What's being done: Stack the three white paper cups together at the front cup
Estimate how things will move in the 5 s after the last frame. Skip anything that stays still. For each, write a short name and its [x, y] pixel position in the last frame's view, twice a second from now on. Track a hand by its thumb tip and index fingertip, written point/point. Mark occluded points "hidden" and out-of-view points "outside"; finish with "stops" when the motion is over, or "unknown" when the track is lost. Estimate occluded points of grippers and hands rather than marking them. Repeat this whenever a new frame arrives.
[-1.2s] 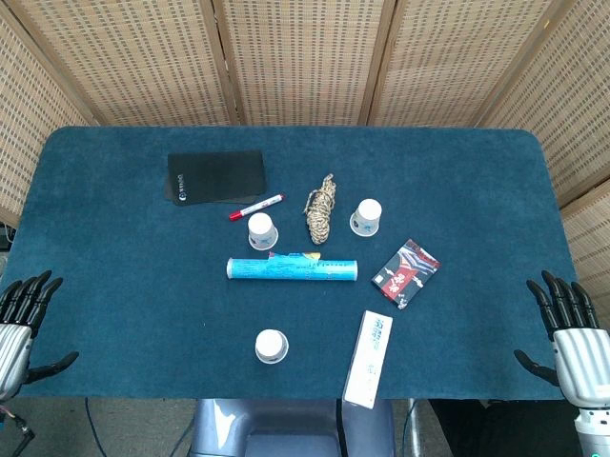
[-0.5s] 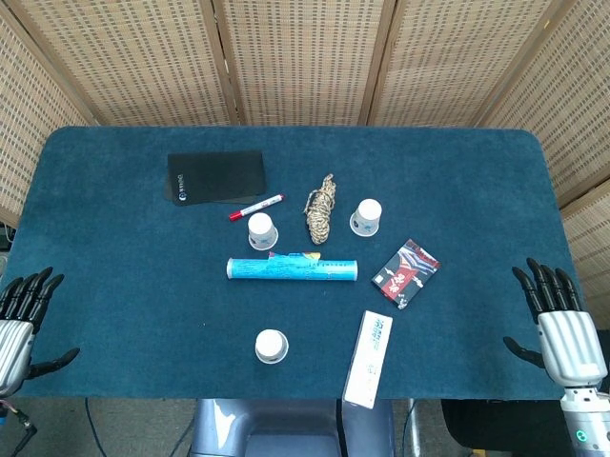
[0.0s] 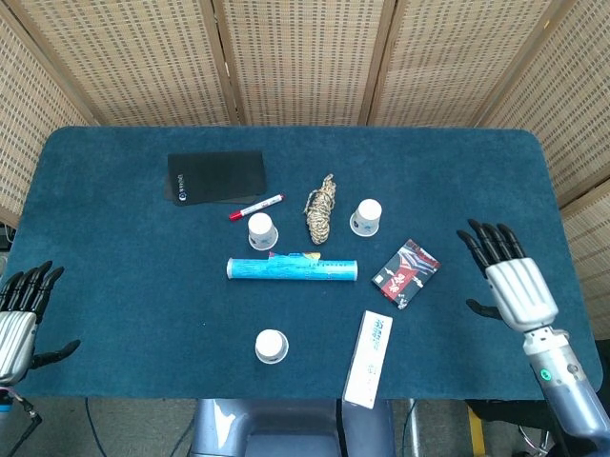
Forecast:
white paper cup: [366, 217] [366, 217] [366, 217] [365, 216] [362, 224] [353, 249] [332, 323] [297, 348] [274, 347] stops
left robot hand: [80, 342]/[64, 268] [79, 331]/[61, 258] [72, 324]/[50, 252] [68, 323]/[45, 251] [71, 326]/[50, 254] [78, 332]/[61, 260] [80, 334]/[64, 261] stops
right robot hand: [467, 301]/[457, 231] [411, 245]/[396, 178] [376, 235]/[365, 186] [364, 228]/[358, 195] [365, 234]/[359, 208] [359, 264]/[347, 234] [341, 336]/[319, 312] [307, 361]/[278, 340] [284, 358]/[259, 341] [267, 355]/[233, 329] [286, 346]/[250, 316]

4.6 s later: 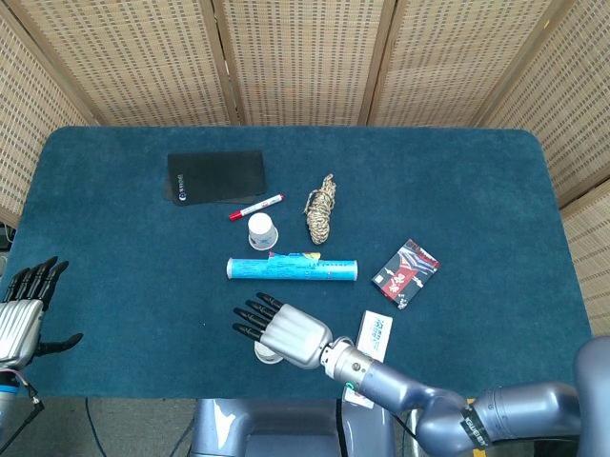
white paper cup: [262, 231] [262, 231] [262, 231] [262, 231] [262, 231] [262, 231] [259, 226] [241, 238] [236, 311] [255, 336] [269, 343]
left robot hand: [83, 335]/[69, 262] [80, 334]/[65, 262] [91, 323]/[84, 250] [171, 285]/[184, 220] [241, 252]/[269, 194] [261, 245]/[280, 198] [258, 243]/[270, 209] [237, 255]/[248, 229] [228, 326]/[245, 302] [246, 352]/[266, 329] [255, 354]/[307, 312]
right robot hand: [270, 353]/[234, 327] [290, 344]/[254, 313] [420, 283]/[383, 231] [469, 309]/[454, 248] [509, 328]/[513, 261] [513, 325]/[518, 258] [511, 325]/[516, 258] [506, 328]/[509, 261] [500, 332]/[500, 266] stops

